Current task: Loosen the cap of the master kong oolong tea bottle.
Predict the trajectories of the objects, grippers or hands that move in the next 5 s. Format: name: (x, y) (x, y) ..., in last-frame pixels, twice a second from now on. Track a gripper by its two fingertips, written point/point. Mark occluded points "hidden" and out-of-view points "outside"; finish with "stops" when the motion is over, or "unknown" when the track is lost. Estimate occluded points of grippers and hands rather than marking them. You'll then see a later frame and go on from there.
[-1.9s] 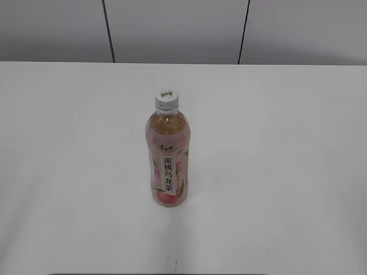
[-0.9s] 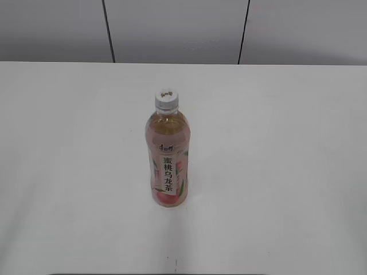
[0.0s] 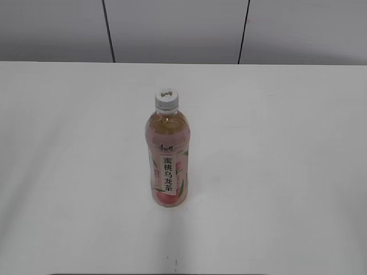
robot's left gripper: outside outside outside/(11, 46) (52, 94)/(77, 101) (91, 129)/(107, 150) (125, 128)/(140, 155) (134, 120)/(151, 144) (168, 126)/(185, 149) (177, 126)/(189, 144) stops

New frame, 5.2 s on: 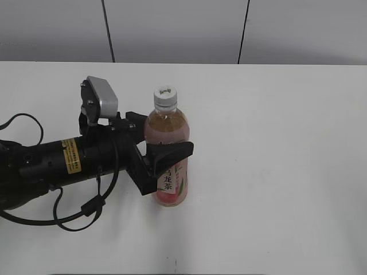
robot's right gripper: outside (354, 81)/outside (327, 13)/(342, 7) (262, 43)/(286, 38) (167, 65)/(195, 61) (150, 88)/(177, 78) (140, 74)/(168, 66) (152, 68)/(179, 62) (156, 98)/(181, 90) (159, 97)/(180, 91) (159, 99)/(176, 92)

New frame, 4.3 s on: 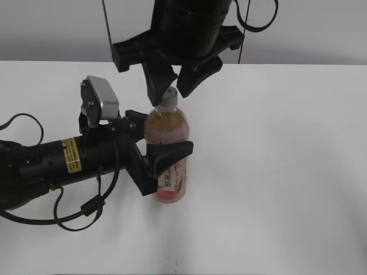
robot's left gripper: (175, 124)/(188, 141) (175, 124)/(188, 141) (175, 124)/(188, 141) (175, 123)/(187, 140) (175, 123)/(188, 140) (177, 125)/(189, 143) (177, 125)/(189, 144) (178, 127)/(190, 145) (179, 127)/(191, 147) stops
robot's right gripper: (157, 98)/(182, 91) (160, 98)/(177, 92) (163, 101)/(174, 90) (166, 95)/(165, 93) (155, 109)/(169, 83) (164, 102)/(184, 86) (167, 104)/(175, 91) (177, 106)/(164, 92) (179, 102)/(158, 97) (185, 110)/(160, 81) (156, 87)/(176, 57)

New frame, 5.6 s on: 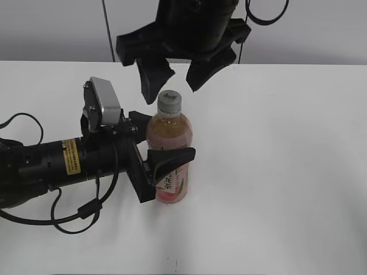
white bottle cap: (170, 101) (170, 101) (170, 102) (170, 102) (167, 94) (204, 94) (293, 110) (305, 141) (303, 175) stops
robot's left gripper: (180, 129)/(191, 149) (180, 129)/(191, 149) (180, 129)/(191, 149) (180, 129)/(191, 149) (181, 129)/(192, 149) (181, 129)/(192, 150) (180, 128)/(191, 148) (179, 126)/(190, 145) (176, 123)/(188, 141) (177, 125)/(189, 143) (177, 124)/(189, 143)
robot's right gripper: (153, 96)/(190, 84) (160, 105)/(178, 98) (165, 110)/(170, 95) (175, 111)/(159, 97) (178, 105)/(157, 99) (193, 77)/(174, 66) (286, 99)/(290, 86) (309, 170)/(320, 161) (297, 180)/(315, 169) (333, 161)/(360, 148) outside

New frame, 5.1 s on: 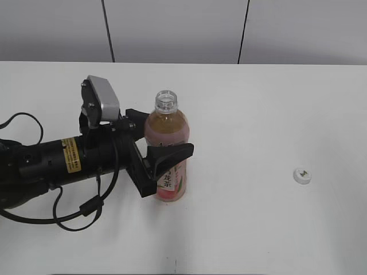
robot's left gripper: (177, 124)/(189, 144) (176, 123)/(191, 147) (175, 121)/(191, 145) (173, 116)/(190, 139) (167, 77)/(187, 100) (142, 35)/(167, 62) (25, 38)/(61, 39) outside outside stops

